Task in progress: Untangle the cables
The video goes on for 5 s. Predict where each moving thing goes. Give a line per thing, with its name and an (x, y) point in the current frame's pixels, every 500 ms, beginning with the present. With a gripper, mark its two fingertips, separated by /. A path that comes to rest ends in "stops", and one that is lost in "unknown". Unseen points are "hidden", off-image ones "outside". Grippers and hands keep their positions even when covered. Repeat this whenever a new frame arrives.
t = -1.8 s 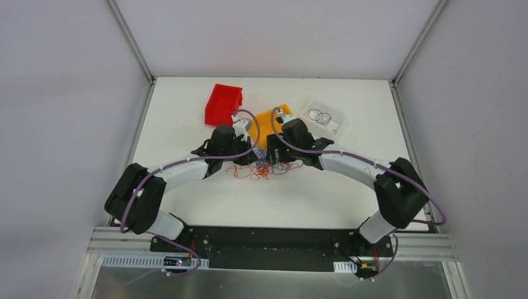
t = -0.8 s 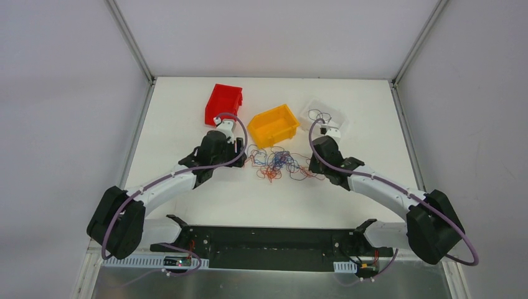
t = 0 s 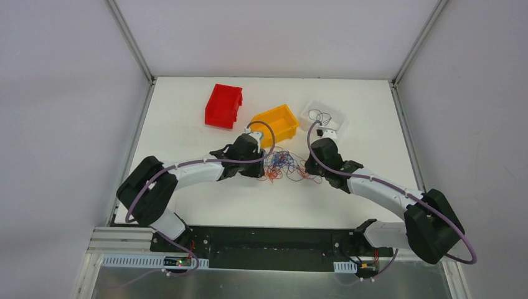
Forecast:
orange cable: (272, 174) (291, 171) (300, 170) (304, 170) (305, 170) (305, 170) (306, 169) (271, 163) (228, 156) (222, 152) (228, 150)
long black cable: (285, 163) (296, 158) (304, 158) (310, 159) (312, 159) (312, 159) (313, 159) (297, 159) (277, 158) (272, 158) (276, 160)
blue and orange cable tangle: (287, 164) (299, 160) (306, 160) (311, 160) (313, 160) (313, 160) (313, 160) (311, 161) stops
robot's left gripper: (259, 171)/(264, 172) (228, 157)/(228, 157) (238, 170)/(252, 170) (285, 170)/(300, 173) (298, 167)/(298, 167) (273, 167)/(283, 168) (291, 172)/(303, 174) (278, 169)/(278, 169) (215, 154)/(215, 154) (210, 133)/(210, 133) (217, 140)/(217, 140)
robot's right gripper: (306, 164)/(306, 164) (333, 160)/(333, 160) (327, 163)/(327, 163) (325, 163)/(325, 163) (326, 162)/(326, 162) (329, 161)/(329, 161) (329, 162)/(329, 162) (338, 163)/(338, 163) (346, 168)/(346, 168) (320, 157)/(338, 168) (278, 149)/(295, 160)

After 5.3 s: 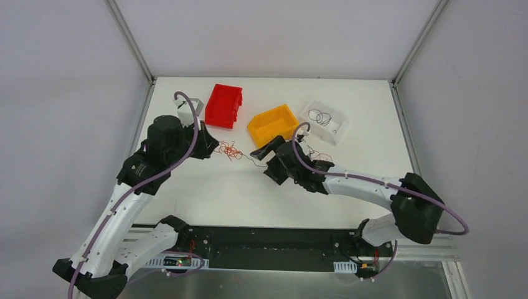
orange cable: (229, 150) (228, 158) (226, 153) (225, 147) (245, 136) (261, 127) (271, 125) (269, 130) stops
long black cable: (277, 160) (289, 157) (295, 156) (302, 155) (304, 155) (304, 155) (304, 155) (304, 156) (307, 157) (302, 159) (296, 161)
blue and orange cable tangle: (307, 159) (309, 157) (308, 158) (306, 159) (306, 159) (306, 159) (307, 159) (308, 160) (310, 162) (305, 164) (298, 168)
robot's left gripper: (219, 141)/(219, 141) (216, 149)/(216, 149) (201, 148)/(201, 148) (215, 140)/(215, 140) (242, 125)/(242, 125) (261, 116)/(261, 116) (269, 114)/(275, 114) (248, 124)/(269, 125) (224, 135)/(247, 135) (235, 149)/(255, 152) (249, 154)/(268, 160)
robot's right gripper: (252, 154)/(264, 170) (245, 157)/(245, 157) (293, 162)/(293, 162) (315, 158)/(315, 158) (310, 161)/(327, 169) (313, 158)/(330, 167) (320, 157)/(336, 167) (320, 157)/(336, 167) (333, 142)/(350, 153) (308, 160)/(323, 171) (299, 156)/(314, 166)

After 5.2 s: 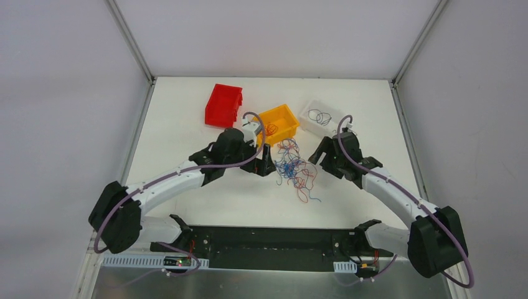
orange cable: (269, 130) (269, 130) (269, 130) (269, 130) (269, 130) (269, 130) (269, 130) (267, 130) (262, 132) (256, 135) (256, 135)
long black cable: (293, 163) (294, 164) (293, 164) (287, 163) (274, 163) (262, 166) (260, 168) (259, 168) (257, 168) (258, 169) (264, 174)
blue and orange cable tangle: (295, 169) (295, 171) (295, 171) (292, 169) (280, 168) (267, 173) (264, 175) (263, 175) (262, 176) (263, 177) (269, 181)
yellow bin: (273, 126) (273, 126) (273, 126) (273, 126) (273, 126) (273, 126) (273, 126) (271, 126) (266, 129) (259, 132) (259, 132)
clear plastic bin: (323, 120) (323, 120) (323, 120) (323, 120) (323, 120) (323, 120) (322, 120) (318, 124) (310, 131) (308, 135) (308, 135)
coiled black cable: (320, 117) (320, 117) (320, 117) (320, 117) (320, 117) (320, 117) (319, 117) (315, 121) (307, 127) (304, 131) (304, 131)
robot's left gripper: (258, 160)/(276, 167) (273, 161)/(289, 167) (284, 166)/(286, 167) (269, 167)/(269, 167) (249, 161)/(249, 161) (251, 160)/(251, 160) (250, 159)/(250, 159) (244, 159)/(244, 159) (244, 161)/(244, 161) (244, 161)/(244, 161) (258, 165)/(258, 165)
robot's right gripper: (310, 159)/(325, 168) (305, 170)/(321, 174) (303, 175)/(315, 176) (320, 166)/(320, 166) (328, 163)/(328, 163) (296, 160)/(315, 162) (320, 118)/(337, 128) (324, 110)/(338, 122) (297, 125)/(310, 136) (296, 117)/(311, 126) (292, 146)/(307, 151)

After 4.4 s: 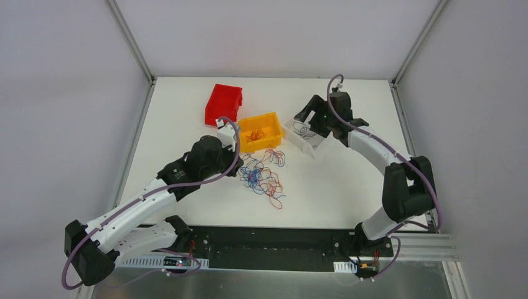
long black cable: (257, 168) (263, 173) (265, 171) (264, 164) (265, 166) (260, 168) (253, 167) (252, 165) (261, 167) (265, 164) (269, 161)
blue and orange cable tangle: (262, 176) (268, 180) (269, 181) (266, 178) (267, 182) (265, 185) (261, 184) (261, 184) (261, 187) (263, 187) (265, 187)
robot's left gripper: (244, 161)/(244, 161) (256, 163)/(256, 163) (269, 156)/(269, 156) (270, 148)/(270, 148) (270, 149)/(270, 149) (262, 149)/(262, 149) (241, 144)/(241, 144) (246, 152)/(246, 152) (266, 168)/(266, 168) (274, 159)/(274, 159) (247, 135)/(266, 144)
robot's right gripper: (296, 117)/(310, 127) (292, 143)/(308, 147) (287, 148)/(300, 150) (271, 158)/(280, 152) (266, 172)/(273, 163) (257, 166)/(261, 162) (277, 167)/(277, 167) (285, 168)/(291, 166) (269, 177)/(280, 165) (260, 175)/(268, 160) (265, 157)/(265, 157)

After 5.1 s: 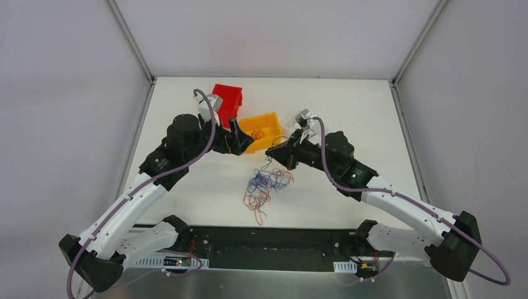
long black cable: (271, 160) (272, 147) (271, 143) (282, 137) (294, 132) (298, 150) (296, 179) (301, 187) (304, 192) (304, 192) (304, 174)
blue and orange cable tangle: (266, 188) (271, 186) (271, 186) (267, 185) (256, 179) (248, 177) (244, 177) (242, 177) (241, 177) stops
robot's left gripper: (234, 133)/(254, 139) (246, 164)/(261, 168) (259, 167)/(270, 170) (253, 171)/(253, 171) (235, 170)/(235, 170) (225, 167)/(225, 167) (224, 162)/(224, 162) (223, 161)/(224, 161) (223, 159)/(223, 159) (222, 158)/(222, 158) (218, 158)/(219, 158)
robot's right gripper: (266, 150)/(266, 150) (263, 122)/(263, 122) (261, 118)/(261, 118) (297, 101)/(297, 101) (345, 75)/(345, 75) (324, 122)/(324, 122) (315, 161)/(328, 161) (298, 174)/(321, 171) (283, 183)/(303, 178) (280, 183)/(292, 177) (307, 160)/(307, 160)

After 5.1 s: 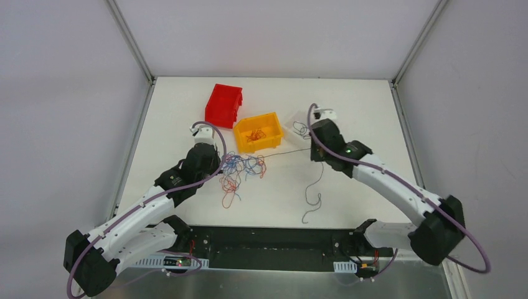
long black cable: (304, 169) (323, 138) (328, 126) (313, 124) (316, 116) (362, 102) (346, 122) (336, 118) (325, 114) (322, 117) (319, 120)
blue and orange cable tangle: (240, 172) (248, 165) (249, 169) (252, 171) (252, 171) (241, 181) stops
robot's left gripper: (218, 158)/(218, 158) (217, 159)/(218, 159) (207, 162)/(221, 161) (228, 151)/(250, 156) (267, 132)/(280, 138) (238, 170)/(242, 171) (219, 164)/(231, 165) (216, 157)/(239, 159) (215, 153)/(239, 155) stops
robot's right gripper: (315, 150)/(315, 150) (355, 115)/(355, 115) (371, 98)/(371, 98) (341, 90)/(341, 90) (339, 83)/(339, 83) (390, 56)/(390, 56) (369, 78)/(369, 78) (354, 81)/(354, 81) (348, 69)/(348, 69) (343, 68)/(343, 68) (333, 72)/(333, 72)

